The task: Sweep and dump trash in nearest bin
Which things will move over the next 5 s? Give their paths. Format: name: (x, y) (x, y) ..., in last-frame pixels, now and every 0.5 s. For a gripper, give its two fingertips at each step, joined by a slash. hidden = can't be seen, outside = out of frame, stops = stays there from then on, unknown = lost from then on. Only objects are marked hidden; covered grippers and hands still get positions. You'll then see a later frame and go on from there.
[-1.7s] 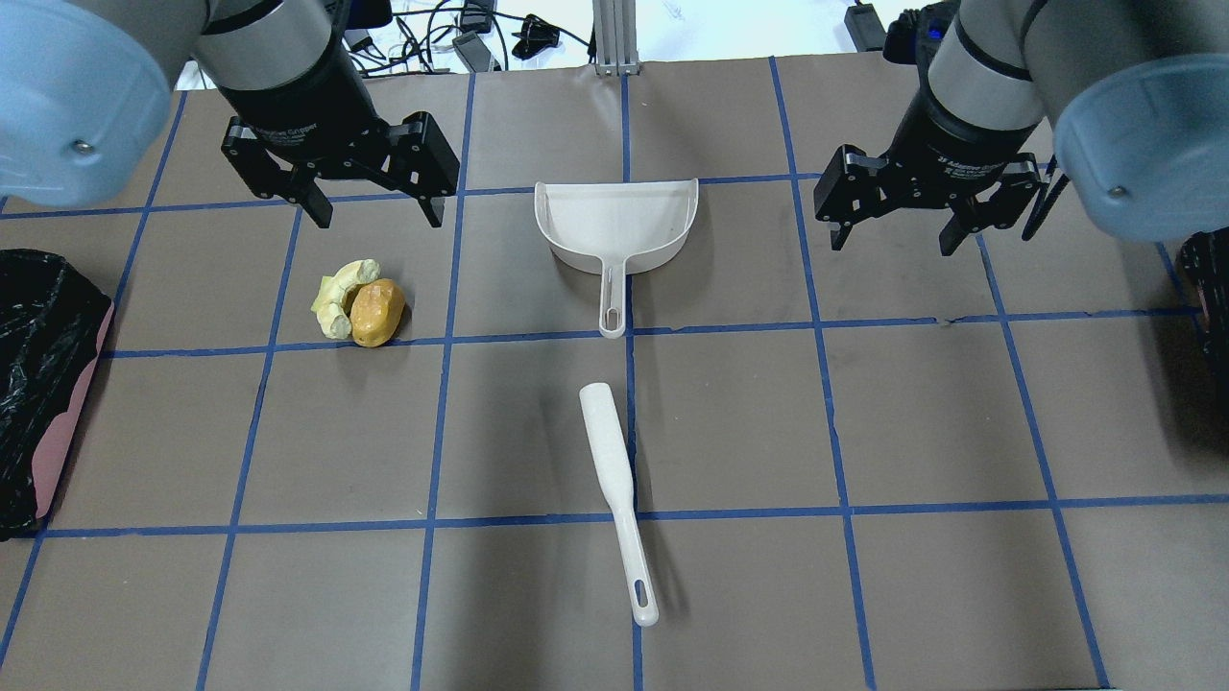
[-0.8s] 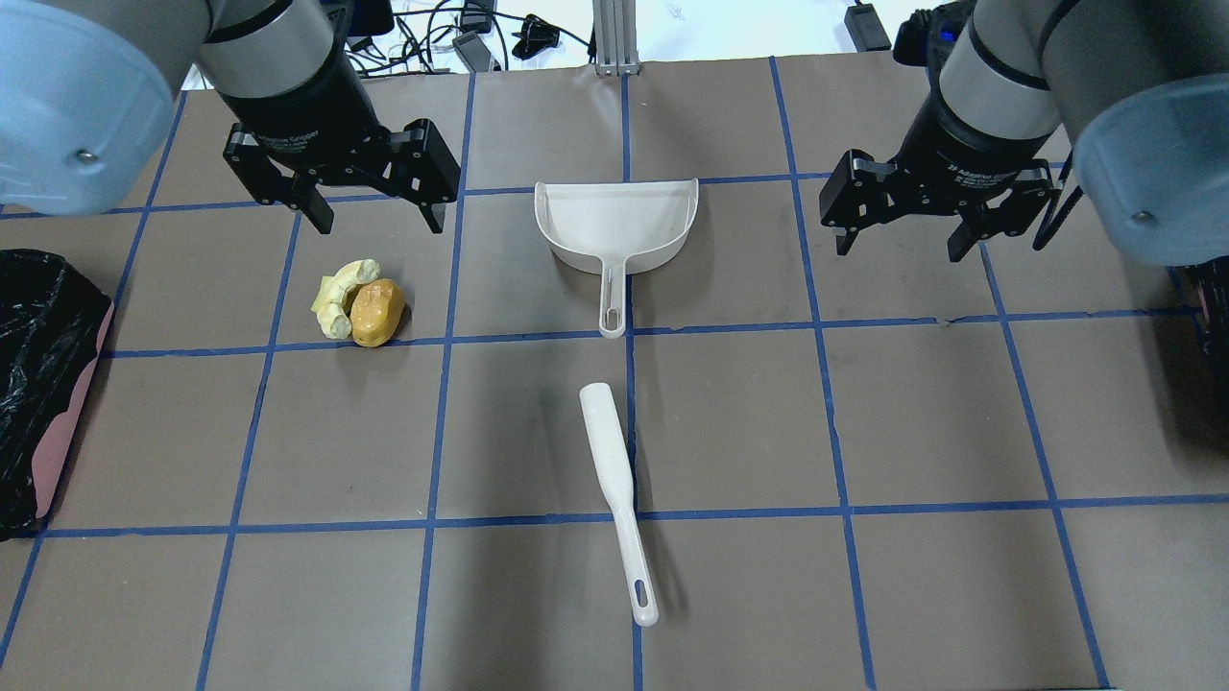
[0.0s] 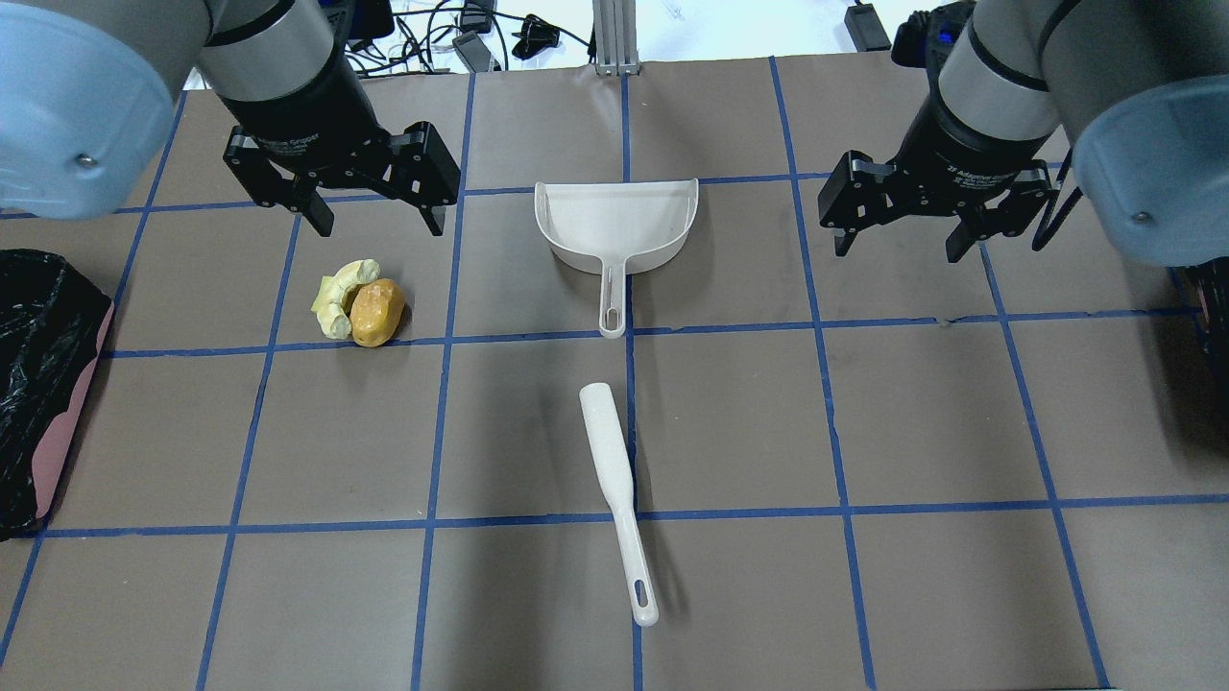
white dustpan: (616, 236) (616, 236) (616, 236) (616, 236) (616, 236) (616, 236) (616, 236) (616, 236) (616, 233) (615, 218) (561, 196)
robot's left gripper: (337, 231)/(438, 229) (337, 231)/(438, 230) (341, 227)/(441, 225) (371, 185)/(459, 180) (415, 166)/(492, 154) (509, 190)/(579, 179) (566, 241)/(635, 237) (578, 285)/(645, 285) (587, 297)/(636, 297) (594, 291)/(618, 292) (524, 250)/(547, 257)
robot's right gripper: (842, 247)/(945, 254) (834, 254)/(937, 260) (778, 313)/(876, 319) (698, 389)/(793, 393) (638, 467)/(725, 472) (594, 537)/(677, 534) (600, 583)/(681, 573) (598, 578)/(670, 567) (607, 574)/(662, 564) (614, 574)/(656, 566) (623, 572)/(645, 568)

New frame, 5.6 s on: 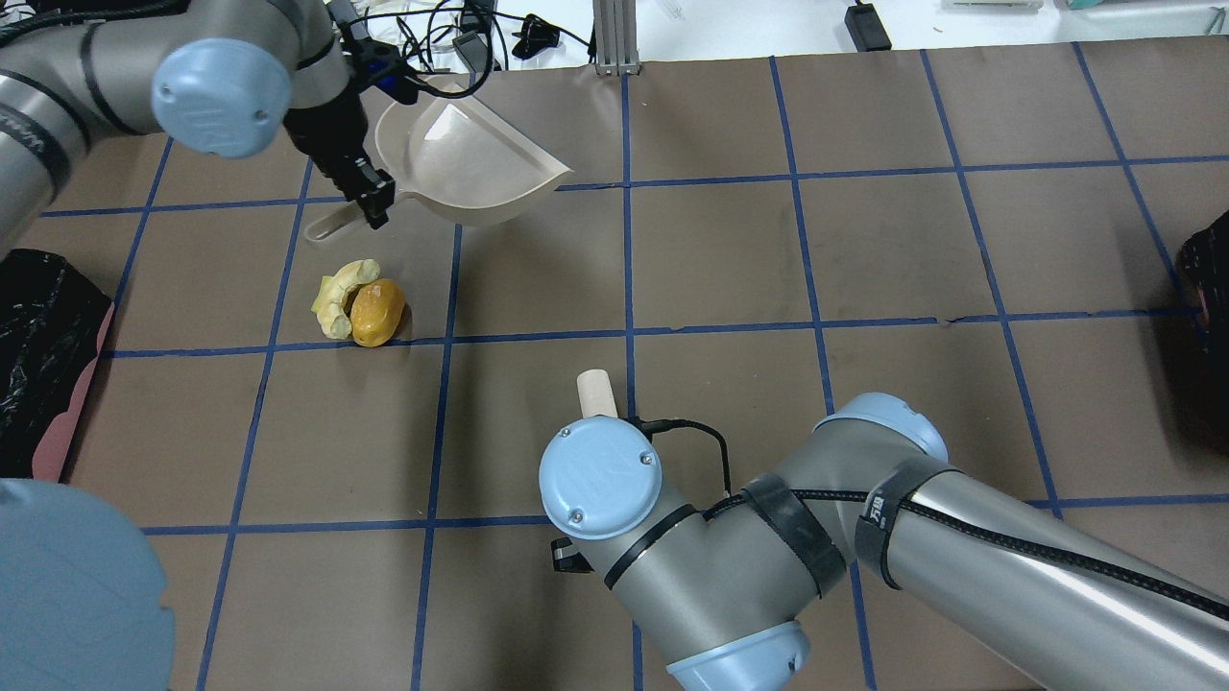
white dustpan: (453, 165) (327, 175) (222, 221) (204, 266) (213, 290) (223, 305) stops
white hand brush: (616, 484) (621, 460) (638, 408) (672, 327) (664, 290) (590, 269) (512, 271) (449, 281) (415, 305) (379, 327) (338, 344)
robot's left gripper: (365, 213)/(382, 227) (216, 211)/(225, 229) (109, 232)/(107, 253) (93, 251)/(84, 271) (108, 275)/(100, 295) (123, 289)/(115, 308) stops
robot's right gripper: (618, 561)/(640, 556) (619, 544)/(642, 540) (642, 481)/(665, 478) (664, 402)/(688, 401) (658, 368)/(681, 367) (578, 350)/(601, 351) (491, 345)/(513, 345) (426, 356)/(446, 357) (381, 387)/(402, 389) (345, 401)/(366, 404) (306, 400)/(327, 405)

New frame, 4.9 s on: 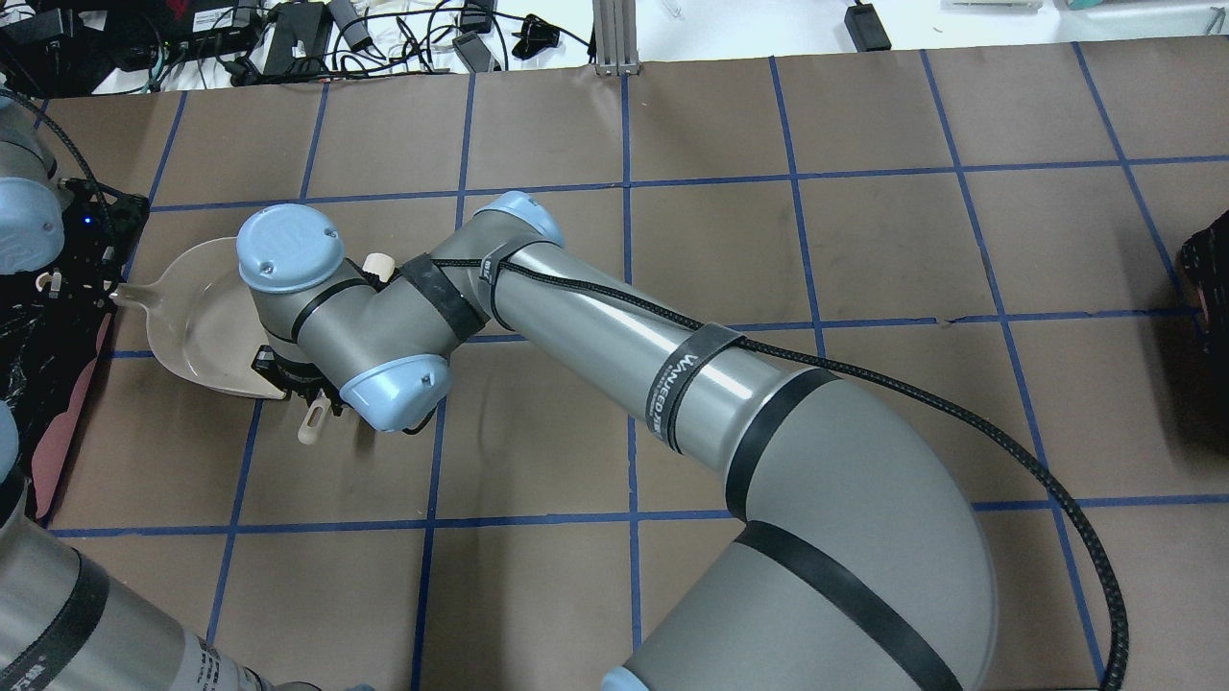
white dustpan: (225, 315) (225, 315) (225, 315) (225, 315) (224, 314) (223, 309) (212, 293) (184, 269) hidden hidden hidden
white hand brush: (351, 342) (302, 350) (253, 363) (215, 385) (202, 373) (223, 342) (354, 257) (504, 217) (555, 287) (606, 357) (641, 414)
orange potato-like lump: hidden hidden hidden hidden hidden hidden (204, 317) (175, 298) hidden hidden hidden
pale curved pastry piece: hidden hidden (256, 271) (242, 278) (240, 276) hidden (223, 262) (200, 234) hidden hidden hidden
yellow-green sponge: hidden (300, 257) (284, 263) (278, 296) (278, 299) hidden hidden (232, 244) hidden hidden hidden
robot's left gripper: (124, 292)/(116, 312) (124, 292)/(115, 311) (124, 292)/(115, 311) (124, 292)/(115, 311) (123, 291)/(115, 311) (124, 289)/(116, 308) (122, 292)/(116, 312) (80, 289)/(75, 310) outside outside outside
robot's right gripper: (318, 402)/(339, 407) (267, 406)/(288, 412) (218, 423)/(240, 429) (174, 454)/(197, 460) (160, 438)/(183, 446) (184, 403)/(208, 411) (319, 325)/(343, 331) (486, 296)/(508, 299) (605, 342)/(628, 344) (654, 446)/(678, 447) (633, 492)/(656, 491)

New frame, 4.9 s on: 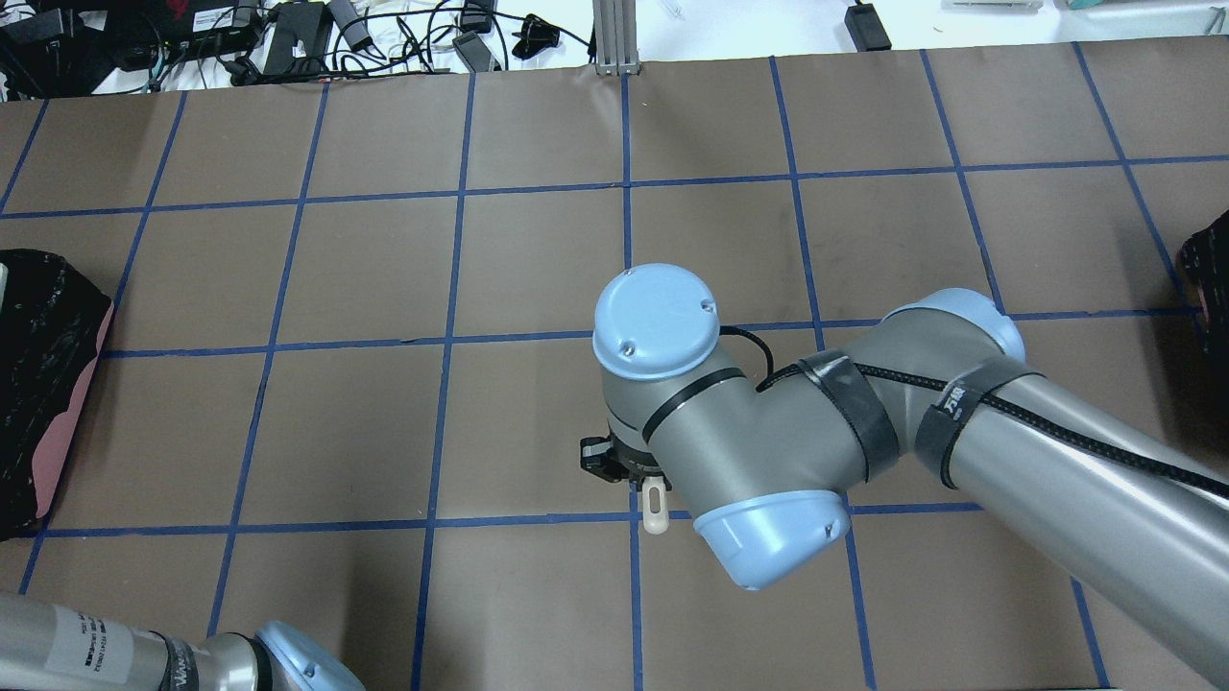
white dustpan: hidden hidden hidden hidden hidden hidden hidden (6, 154) (116, 120) (249, 95) (373, 96)
white hand brush: (643, 407) (635, 433) (635, 448) (628, 471) (621, 485) stops
robot's left gripper: outside outside outside outside outside outside outside outside outside (155, 146)/(174, 162) (309, 169)/(333, 174)
robot's right gripper: (642, 483)/(665, 482) (630, 510)/(652, 509) (633, 520)/(656, 519) (624, 536)/(647, 536) (610, 561)/(632, 561) (621, 555)/(643, 553) (623, 554)/(645, 553) (619, 556)/(641, 557) (620, 554)/(643, 555) (617, 551)/(646, 551) (605, 548)/(652, 549)

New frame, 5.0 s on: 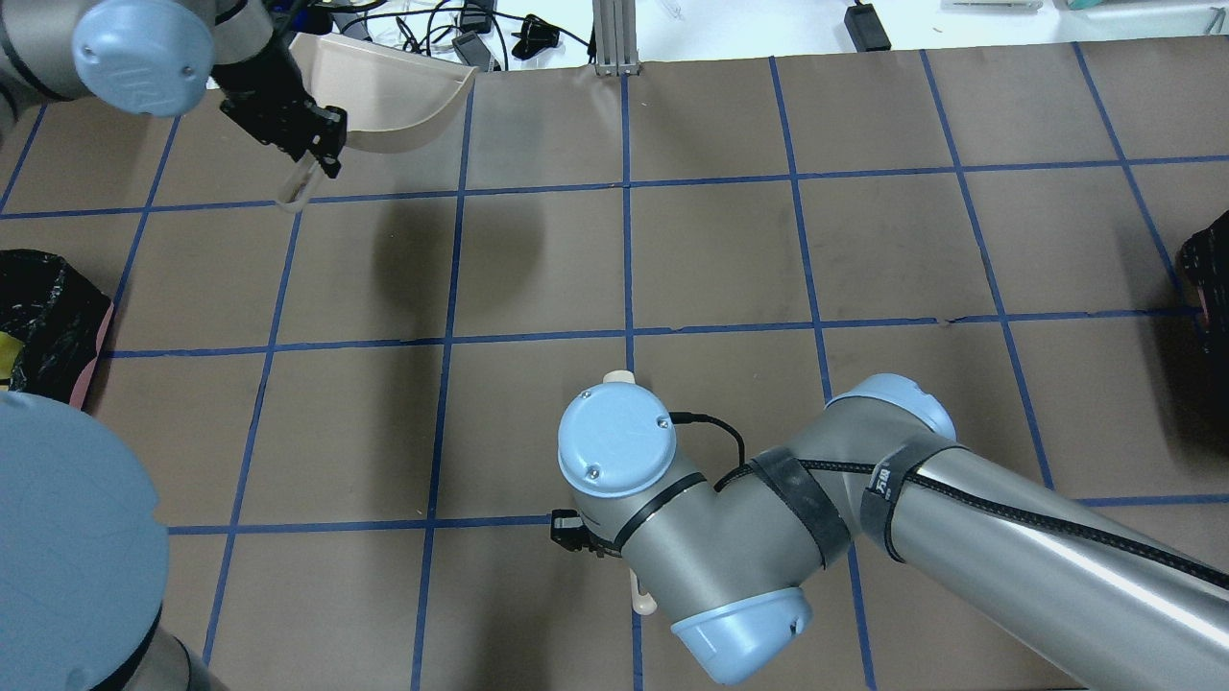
white dustpan: (373, 96) (466, 132) (541, 163) (598, 198) (610, 213) (619, 228) (629, 242) stops
robot's left gripper: (309, 169)/(333, 174) (435, 197)/(459, 196) (518, 224)/(542, 223) (575, 255)/(599, 255) (606, 288)/(630, 289) (609, 313)/(634, 315) (607, 305)/(631, 306) (607, 303)/(632, 305) (605, 304)/(633, 305) (579, 274)/(653, 274) (546, 263)/(630, 264)
robot's right gripper: (605, 548)/(652, 549) (585, 527)/(664, 526) (635, 490)/(725, 488) (706, 429)/(807, 426) (809, 319)/(916, 315) (868, 267)/(976, 262) (870, 241)/(975, 234) (871, 227)/(976, 220) (870, 226)/(974, 219) (852, 216)/(953, 211) (847, 207)/(946, 202)

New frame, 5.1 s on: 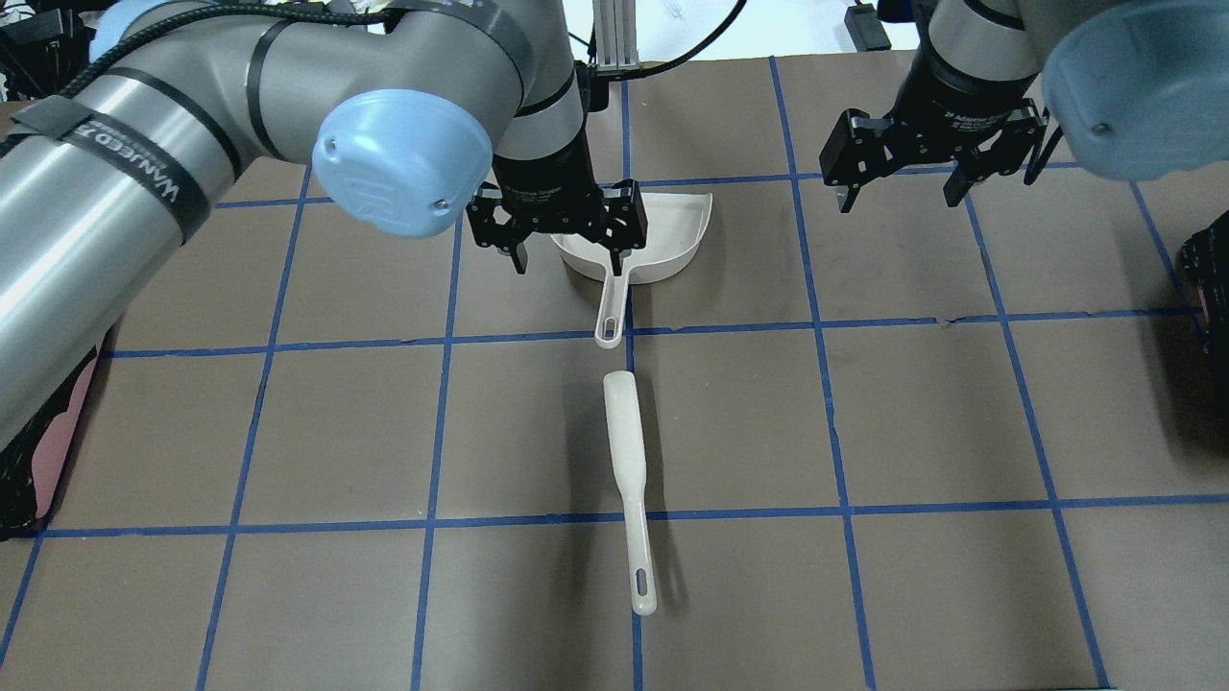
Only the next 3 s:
robot's left gripper: (532, 268)/(619, 269) (442, 263)/(535, 262) (311, 255)/(410, 260) (278, 242)/(376, 253) (286, 199)/(382, 208) stops

